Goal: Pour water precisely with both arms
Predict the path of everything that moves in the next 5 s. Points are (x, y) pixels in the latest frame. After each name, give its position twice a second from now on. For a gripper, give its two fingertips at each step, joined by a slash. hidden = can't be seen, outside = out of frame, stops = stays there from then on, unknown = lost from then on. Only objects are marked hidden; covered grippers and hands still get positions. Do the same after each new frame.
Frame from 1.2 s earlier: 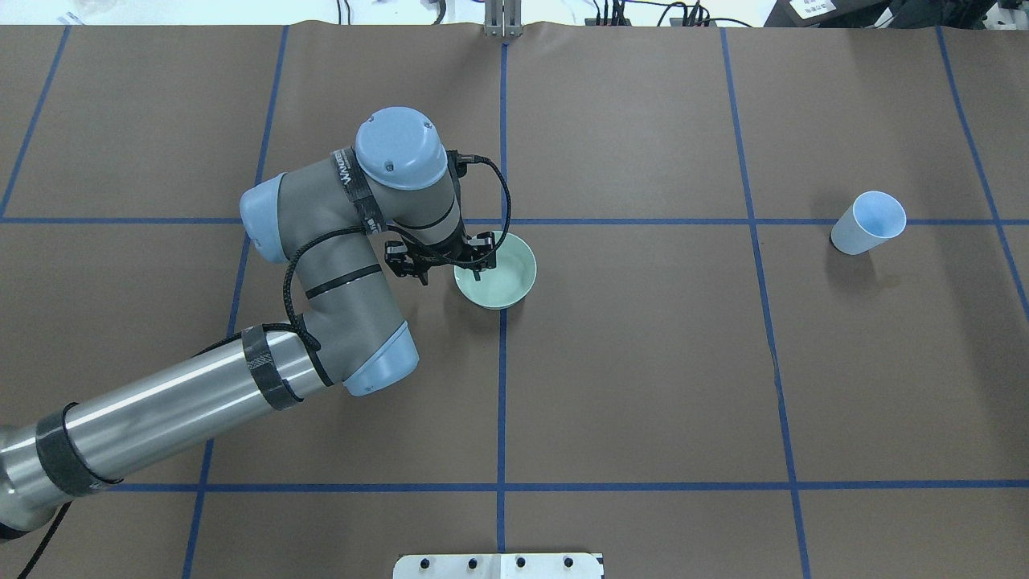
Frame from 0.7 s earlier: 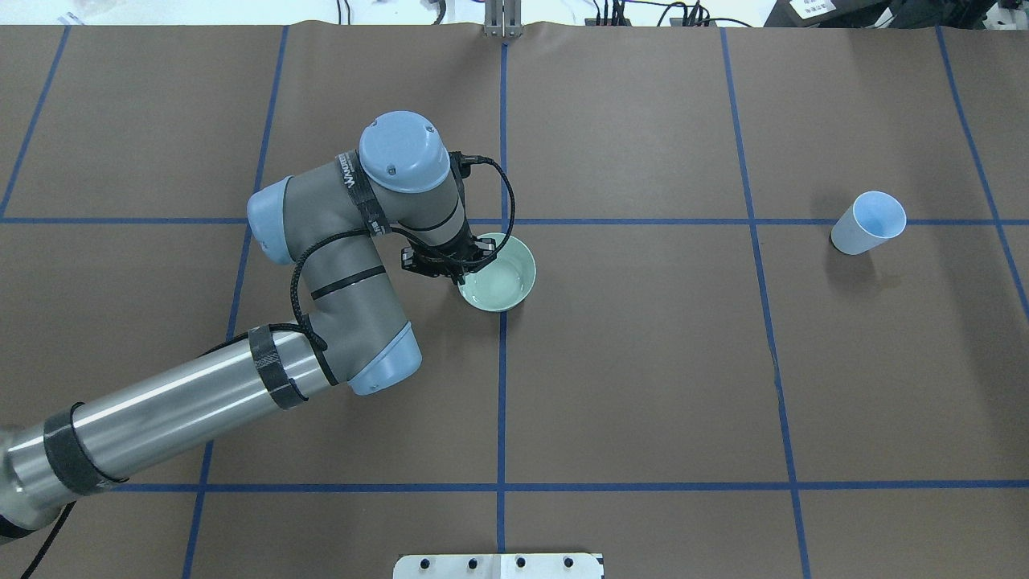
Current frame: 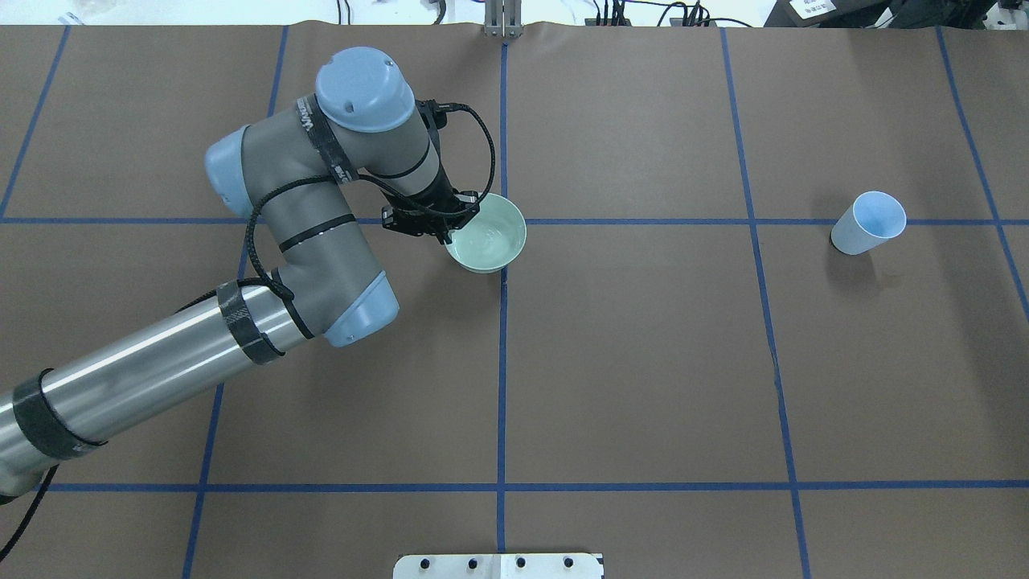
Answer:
pale green bowl: (486, 233) (391, 211) (243, 205) (144, 248) (117, 277) (95, 304) stops
robot's left gripper: (445, 239)/(446, 238) (355, 216)/(357, 216) (200, 204)/(202, 204) (105, 248)/(106, 248) (62, 288)/(63, 288) (46, 300)/(54, 300) (8, 269)/(48, 268) outside outside outside outside

